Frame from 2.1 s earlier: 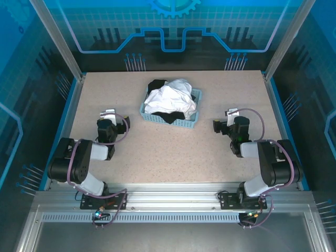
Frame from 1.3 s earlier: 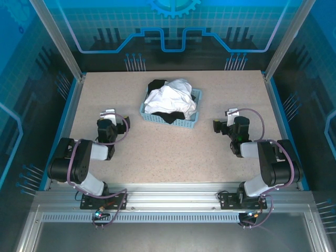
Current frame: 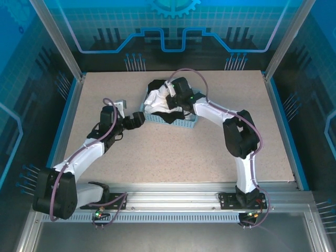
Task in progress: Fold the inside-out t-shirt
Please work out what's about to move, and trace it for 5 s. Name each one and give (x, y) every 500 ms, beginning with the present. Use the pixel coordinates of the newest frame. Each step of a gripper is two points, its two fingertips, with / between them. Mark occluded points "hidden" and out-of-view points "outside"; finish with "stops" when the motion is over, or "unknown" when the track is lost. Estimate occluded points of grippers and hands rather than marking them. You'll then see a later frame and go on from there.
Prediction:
white t-shirt: (170, 99) (177, 74) (171, 122) (134, 139) (133, 137) (133, 137) (133, 137) (133, 137) (133, 137) (136, 137) (154, 134)
light blue plastic basket: (171, 107) (171, 107) hidden (171, 107) (171, 107) (180, 105) (239, 93) (244, 89) stops
black garment: (168, 101) (168, 101) hidden (168, 101) (168, 101) (177, 99) (237, 86) (242, 84) stops
robot's left gripper: (127, 118)/(142, 115) (121, 114)/(136, 110) (108, 112)/(123, 107) (88, 119)/(104, 111) (108, 119)/(124, 112) (109, 119)/(124, 113) (111, 119)/(126, 113) (109, 128)/(124, 119) (106, 148)/(120, 138) (107, 150)/(121, 140) (139, 151)/(151, 150)
robot's right gripper: (169, 98)/(170, 98) (191, 54)/(191, 54) (161, 70)/(161, 70) (128, 112)/(136, 103) (181, 123)/(191, 113) (184, 121)/(186, 119) (227, 102)/(228, 101) (213, 104)/(225, 99) (158, 146)/(166, 139) (167, 136)/(167, 136) (187, 121)/(187, 121)

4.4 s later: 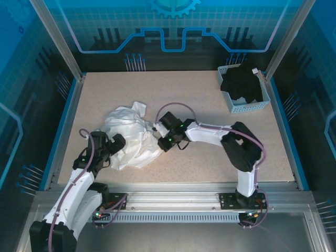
white t-shirt: (132, 137) (151, 135) (169, 132) (178, 126) (174, 119) (178, 134) (180, 134) (178, 123) (176, 111) (175, 99) (174, 92)
robot's left gripper: (105, 150)/(120, 139) (131, 151)/(143, 148) (160, 142)/(170, 143) (126, 91)/(126, 91) (109, 99)/(118, 95) (157, 137)/(170, 140) (179, 149)/(190, 156) (196, 158)/(205, 167) (191, 162)/(196, 168) (159, 115)/(159, 115) (109, 69)/(110, 69)
robot's right gripper: (161, 145)/(161, 145) (187, 120)/(188, 120) (188, 121)/(188, 121) (225, 84)/(226, 84) (219, 93)/(219, 93) (206, 106)/(206, 106) (206, 95)/(206, 95) (206, 91)/(206, 91) (208, 91)/(208, 91) (219, 74)/(219, 74) (239, 51)/(240, 51)

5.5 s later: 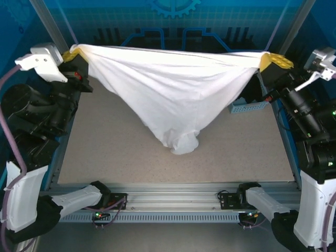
white t-shirt: (174, 87) (175, 96) (165, 51) (164, 74) (162, 98) (160, 117) stops
robot's left gripper: (81, 49)/(82, 49) (114, 35)/(115, 35) (108, 81)/(108, 81) (153, 155)/(161, 158) (161, 145)/(172, 150) (164, 156)/(170, 160) (165, 152)/(165, 152) (157, 148)/(163, 150) (177, 147)/(184, 153) (175, 152)/(179, 156) (176, 154)/(176, 154)
robot's right gripper: (266, 54)/(266, 54) (227, 30)/(227, 30) (234, 33)/(234, 33) (205, 115)/(205, 115) (209, 112)/(209, 112) (210, 111)/(211, 111) (206, 108)/(207, 108) stops

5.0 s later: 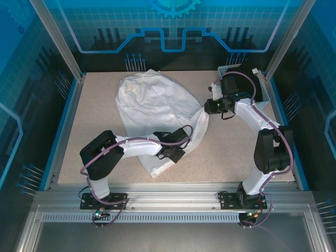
white t-shirt: (160, 117) (159, 116) (159, 115) (158, 113) (157, 113) (157, 113) (157, 113) (157, 113) (157, 113) (157, 111) (159, 95)
robot's left gripper: (176, 154)/(176, 154) (163, 136)/(163, 136) (154, 128)/(154, 128) (152, 121)/(152, 121) (147, 113)/(147, 113) (144, 113)/(144, 113) (142, 113)/(142, 113) (140, 113)/(141, 113) (140, 113)/(140, 113) (131, 112)/(132, 112) (103, 86)/(103, 86)
robot's right gripper: (205, 109)/(207, 109) (203, 109)/(209, 108) (194, 140)/(202, 138) (191, 146)/(202, 144) (192, 144)/(200, 143) (193, 144)/(199, 142) (181, 134)/(186, 133) (182, 135)/(188, 133) (186, 139)/(192, 138) (193, 138)/(194, 138) (227, 77)/(227, 77)

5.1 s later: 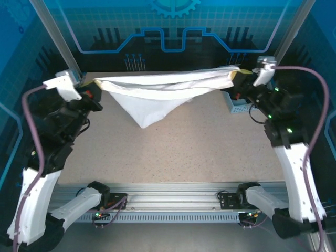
white t-shirt: (160, 92) (172, 100) (167, 76) (165, 89) (170, 113) (170, 114) (170, 115) (170, 115) (171, 115) (175, 117) (174, 116)
robot's left gripper: (96, 81)/(96, 81) (98, 57)/(98, 57) (74, 14)/(74, 14) (116, 126)/(116, 126) (133, 147)/(145, 145) (176, 140)/(187, 147) (182, 135)/(182, 135) (174, 125)/(175, 125) (174, 122)/(174, 122) (171, 114)/(172, 114) (172, 98)/(172, 99)
robot's right gripper: (235, 71)/(236, 71) (236, 61)/(237, 60) outside (219, 103)/(220, 103) (209, 123)/(209, 123) (210, 119)/(210, 119) (205, 126)/(219, 121) (173, 160)/(181, 145) (165, 148)/(172, 137) (165, 127)/(174, 119) (165, 119)/(177, 110)

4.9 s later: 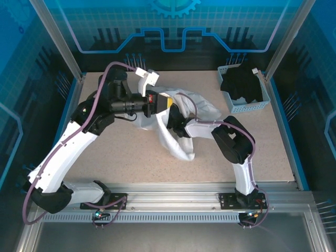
white t-shirt: (176, 117) (168, 114) (166, 114) (166, 124) (171, 125) (173, 129) (169, 120) (170, 127) (171, 131) (169, 129) (170, 108)
robot's left gripper: (172, 101)/(172, 101) (169, 86)/(169, 86) (128, 78)/(128, 78) (130, 89)/(131, 88) (121, 119)/(132, 113) (158, 121)/(167, 120) (145, 114)/(145, 114) (138, 125)/(147, 123) (155, 121)/(165, 123) (153, 109)/(153, 109) (132, 79)/(132, 79)
robot's right gripper: (164, 119)/(176, 110) (169, 120)/(177, 114) (177, 121)/(177, 121) (170, 118)/(170, 118) (177, 107)/(178, 107) (177, 111)/(177, 111) (195, 92)/(195, 92) (188, 109)/(188, 109) (187, 109)/(187, 109) (189, 103)/(190, 103) (200, 88)/(201, 88)

